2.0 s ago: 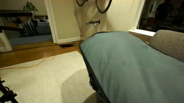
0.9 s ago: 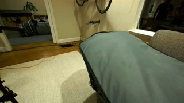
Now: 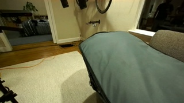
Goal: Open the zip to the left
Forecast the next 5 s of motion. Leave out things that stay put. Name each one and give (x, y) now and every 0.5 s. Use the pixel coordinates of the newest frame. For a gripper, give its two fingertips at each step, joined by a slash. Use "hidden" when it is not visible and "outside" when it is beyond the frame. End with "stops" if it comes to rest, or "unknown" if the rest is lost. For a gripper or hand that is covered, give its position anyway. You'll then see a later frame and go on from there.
gripper: (84, 7)/(67, 7) (85, 15)/(70, 13) (81, 26)/(67, 23) (80, 27)/(66, 23) (79, 39)/(66, 34) (83, 44)/(70, 39) (87, 44)/(74, 39) (88, 52)/(76, 46) (87, 56)/(76, 49) (87, 56)/(76, 49) (89, 55)/(78, 48)

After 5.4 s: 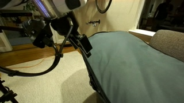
gripper: (89, 55)/(78, 48) (87, 61)/(77, 53) (85, 66)/(75, 57) (80, 64)/(72, 55) (83, 63)/(74, 55) (84, 63)/(74, 56) (87, 57)/(77, 51) (91, 50)/(81, 45) (91, 51)/(81, 46) (91, 53)/(80, 48) (90, 57)/(80, 51)

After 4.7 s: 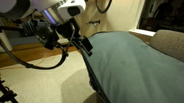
gripper: (90, 55)/(80, 49) (89, 59)/(79, 53) (88, 65)/(79, 58) (89, 67)/(80, 60) (89, 68)/(81, 61) (91, 72)/(82, 64) (89, 76)/(82, 68) (89, 79)/(82, 70) (87, 82)/(80, 73) stops

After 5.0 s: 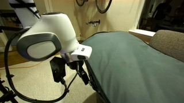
gripper: (87, 83)/(80, 73) (89, 82)/(83, 73) (99, 77)/(91, 69) (100, 84)/(93, 75) (99, 88)/(93, 78) (97, 88)/(91, 77) (95, 89)/(90, 78) (94, 89)/(90, 79) (91, 89)/(89, 85) (91, 91)/(88, 82) (92, 89)/(88, 79)

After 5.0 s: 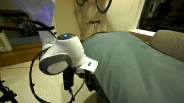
black zipper pull with loop: hidden hidden (90, 83) (89, 83) (88, 82) (88, 82) (88, 82) (87, 82) (86, 80) (85, 77) (84, 74)
gripper: (92, 89)/(88, 79) (93, 89)/(89, 78) (93, 86)/(90, 81) (92, 86)/(91, 84) (91, 85)/(91, 84) (91, 85)/(90, 84) (91, 85)/(90, 84) (90, 84)/(90, 83) (90, 83)/(89, 82) (89, 80)/(88, 79) (87, 76)/(86, 76)

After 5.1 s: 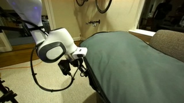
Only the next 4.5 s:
black zipper pull with loop: (84, 74) (82, 71) (81, 68) (80, 65) (80, 63) (79, 62) (79, 61) (79, 60) (80, 61) (81, 61)
gripper: (87, 76)/(86, 75) (85, 73)/(85, 72) (84, 70)/(83, 69) (82, 67)/(82, 67) (82, 66)/(81, 65) (81, 65)/(80, 64) (81, 64)/(80, 63) (79, 62)/(77, 61) (79, 61)/(75, 59) (83, 63)/(77, 61)

